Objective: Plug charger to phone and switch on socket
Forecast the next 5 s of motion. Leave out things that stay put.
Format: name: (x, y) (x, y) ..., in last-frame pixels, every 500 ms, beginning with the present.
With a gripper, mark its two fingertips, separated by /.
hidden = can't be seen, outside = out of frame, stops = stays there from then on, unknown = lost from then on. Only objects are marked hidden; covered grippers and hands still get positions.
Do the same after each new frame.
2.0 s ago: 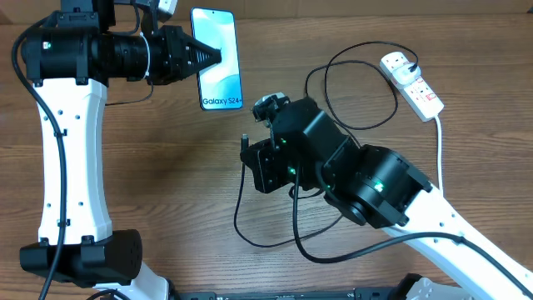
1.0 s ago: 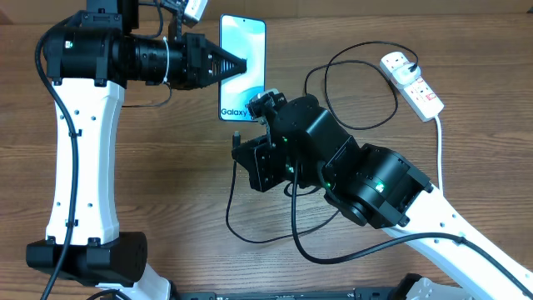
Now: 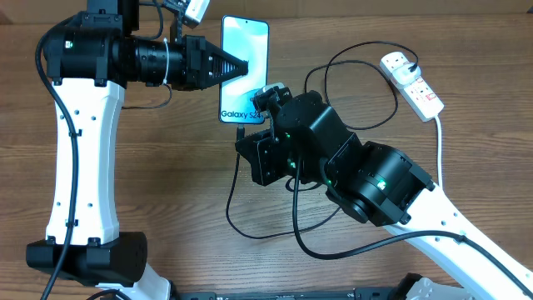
Galaxy smartphone: (244, 70) (245, 69) (245, 69) (244, 70) (233, 75) (193, 79) (186, 89) (179, 99) (176, 103) stops
robot's left gripper: (243, 67)/(243, 67) (244, 67)/(245, 67) (244, 67)/(244, 67) (244, 69)/(244, 69) (236, 71)/(236, 71) (185, 82)/(185, 82) (176, 96)/(176, 95) stops
robot's right gripper: (242, 149)/(242, 149) (245, 147)/(245, 147) (242, 147)/(242, 147) (240, 143)/(240, 143) (244, 142)/(246, 141) (247, 143)/(278, 138) (255, 107)/(287, 109) (238, 96)/(258, 99) (232, 114)/(251, 116) (241, 115)/(260, 118) (231, 111)/(250, 113)

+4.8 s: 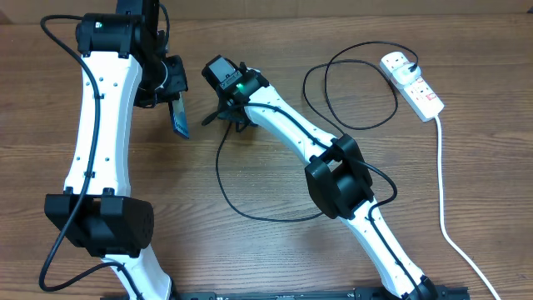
Galaxy smartphone: (176, 103) (176, 103) (176, 103) (176, 103) (177, 103) (177, 102) (177, 103) (177, 102) (180, 84) (185, 32) (197, 28)
black charging cable: (321, 126) (321, 126) (324, 129) (327, 133) (329, 134) (329, 135) (329, 134) (329, 134) (330, 131) (331, 122) (323, 125)
robot's left gripper: (175, 98)/(175, 98) (175, 97)/(175, 97) (175, 97)/(175, 97) (175, 97)/(176, 97) (176, 97)/(176, 97) (176, 96)/(176, 96) (176, 97)/(176, 97) (176, 97)/(176, 97) (187, 84)/(187, 84) (178, 20)/(178, 20) (194, 17)/(194, 17)
robot's right gripper: (230, 112)/(249, 115) (232, 113)/(251, 115) (243, 127)/(260, 129) (267, 151)/(282, 153) (274, 131)/(291, 136) (266, 139)/(276, 142) (272, 136)/(281, 139) (273, 136)/(276, 137) (276, 125)/(276, 125) (255, 102)/(255, 102) (223, 122)/(223, 122)

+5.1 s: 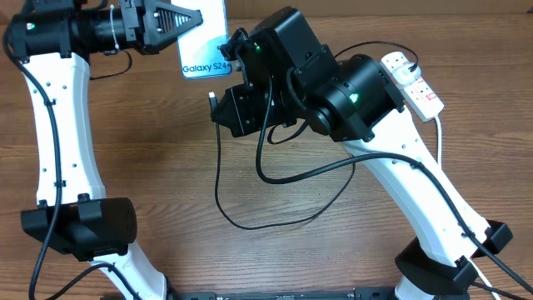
Galaxy smartphone: (200, 28) (202, 28) (202, 29) (202, 29) (202, 29) (202, 29) (204, 31) (204, 31) (205, 34) (207, 38) (211, 59)
robot's left gripper: (198, 18)/(198, 18) (200, 19)/(200, 19) (200, 20)/(200, 20) (200, 20)/(200, 20) (200, 20)/(200, 20) (200, 20)/(200, 20) (204, 21)/(204, 21) (204, 22)/(204, 22) (204, 26)/(204, 26) (205, 31)/(205, 31) (215, 61)/(215, 61)
robot's right gripper: (219, 120)/(219, 120) (215, 113)/(215, 113) (216, 107)/(216, 107) (216, 107)/(216, 107) (217, 107)/(217, 107) (217, 107)/(217, 107) (216, 107)/(216, 107) (216, 106)/(216, 106) (222, 104)/(222, 104) (214, 92)/(250, 85) (282, 88)/(328, 90)

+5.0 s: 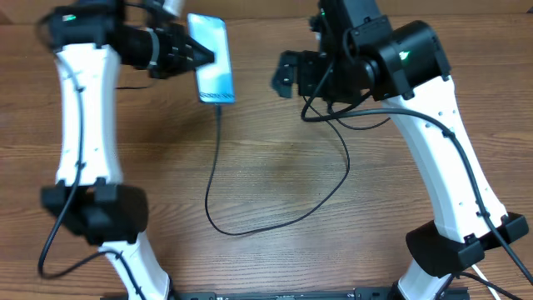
Galaxy smartphone: (211, 59) (265, 107) (263, 109) (258, 114) (256, 115) (257, 117) (255, 118) (251, 120) stops
black charging cable: (317, 130) (320, 145) (320, 145) (319, 147) stops
robot's left gripper: (215, 61)/(215, 61) (265, 104)/(265, 104) (265, 109)/(265, 109) (259, 113)/(259, 113) (255, 114)/(257, 114) (251, 115)/(255, 114) (247, 116)/(251, 116) (238, 116)/(246, 116) (234, 117)/(243, 117) (229, 113)/(239, 113) (182, 57)/(222, 52)
robot's right gripper: (282, 88)/(328, 90) (336, 75)/(383, 85) (336, 81)/(382, 90) (337, 81)/(382, 89) (339, 79)/(385, 88) (347, 77)/(392, 87) (350, 78)/(396, 88) (350, 80)/(395, 90) (350, 80)/(395, 90) (362, 70)/(406, 83) (443, 48)/(479, 73)

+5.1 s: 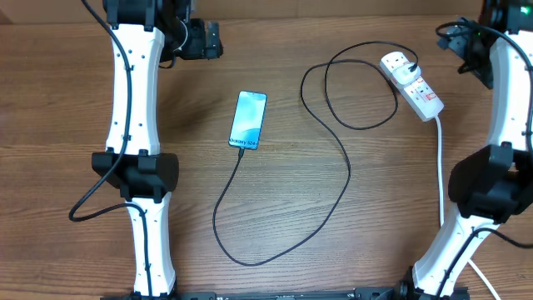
robot's right gripper: (447, 53)/(483, 78) (434, 78)/(466, 100) (424, 74)/(454, 96) (422, 81)/(451, 104) (420, 82)/(449, 105) (420, 83)/(449, 106) (417, 84)/(447, 105) (413, 92)/(443, 114) (469, 63)/(509, 97) (419, 130)/(470, 155) (424, 196)/(472, 220)

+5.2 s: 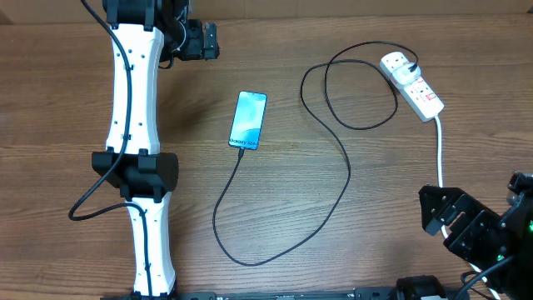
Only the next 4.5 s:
robot's right gripper: (424, 196)/(471, 220) (424, 196)/(471, 220) (418, 197)/(467, 219) (404, 189)/(447, 205) (393, 175)/(432, 180) (382, 170)/(420, 168) (377, 170)/(422, 159) (372, 168)/(415, 156) (367, 171)/(409, 159) (363, 175)/(404, 165)

